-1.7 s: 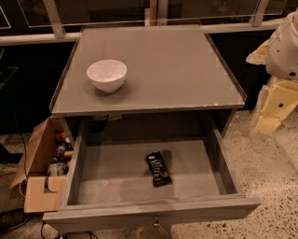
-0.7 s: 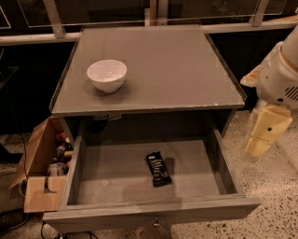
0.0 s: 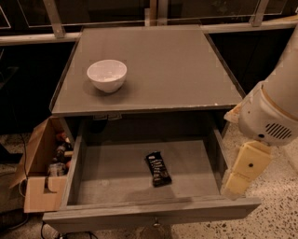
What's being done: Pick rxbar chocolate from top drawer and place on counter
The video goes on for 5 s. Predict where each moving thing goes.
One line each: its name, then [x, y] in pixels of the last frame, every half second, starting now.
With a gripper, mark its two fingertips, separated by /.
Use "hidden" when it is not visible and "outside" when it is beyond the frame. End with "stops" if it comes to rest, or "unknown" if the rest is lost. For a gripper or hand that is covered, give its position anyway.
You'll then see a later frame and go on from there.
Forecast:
robot gripper with yellow fingers: [228, 196]/[225, 117] [214, 191]/[221, 118] [201, 187]/[217, 121] [189, 183]/[213, 125] [178, 180]/[208, 131] [165, 180]/[201, 136] [149, 182]/[191, 142] [139, 183]/[185, 145] [134, 183]/[181, 147] [128, 182]/[176, 149] [129, 180]/[177, 150]

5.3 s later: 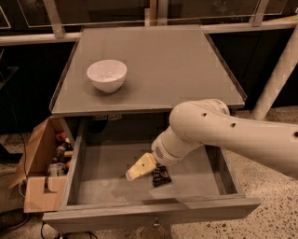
black rxbar chocolate bar: [159, 169] [159, 169] [159, 169] [159, 169] [159, 169] [159, 169] [159, 169] [159, 169] [158, 169] [144, 181] [139, 185]
robot gripper with yellow fingers: [128, 177]/[176, 149] [131, 174]/[178, 149] [133, 174]/[179, 150] [133, 176]/[178, 153] [133, 178]/[178, 156] [133, 179]/[176, 158] [131, 180]/[175, 159] [134, 179]/[172, 161] [145, 176]/[163, 167] [149, 175]/[158, 171] [151, 175]/[156, 172]

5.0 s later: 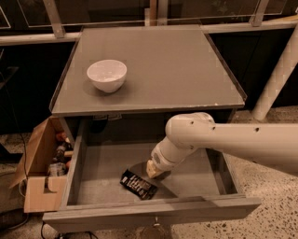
robot gripper with yellow fingers: [151, 175]/[156, 172] [151, 175]/[156, 172] [146, 176]/[161, 169] [138, 178]/[167, 165] [130, 180]/[174, 161] [128, 183]/[173, 164] [123, 192]/[169, 172] [120, 192]/[166, 173] [113, 193]/[162, 176] [114, 191]/[162, 175] [115, 188]/[163, 174]

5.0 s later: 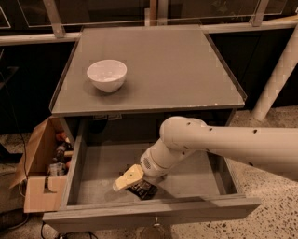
black rxbar chocolate bar: [139, 185] [139, 185] [139, 185] [139, 185] [139, 185] [134, 185] [121, 188] stops
robot gripper with yellow fingers: [115, 188]/[163, 174] [112, 190]/[161, 175] [109, 193]/[159, 177] [111, 190]/[160, 177] [115, 190]/[157, 179] [126, 187]/[145, 182] [133, 187]/[138, 184] [133, 187]/[138, 184] [133, 187]/[138, 184] [121, 190]/[145, 183] [114, 190]/[154, 180]

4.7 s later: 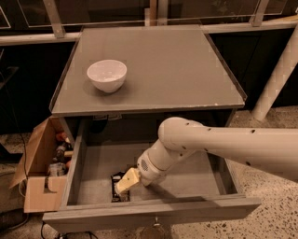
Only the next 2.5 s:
robot gripper with yellow fingers: [117, 190]/[148, 183] [113, 190]/[157, 179] [129, 175]/[176, 160] [156, 152]/[200, 134] [164, 145]/[207, 125] [196, 135]/[237, 122]

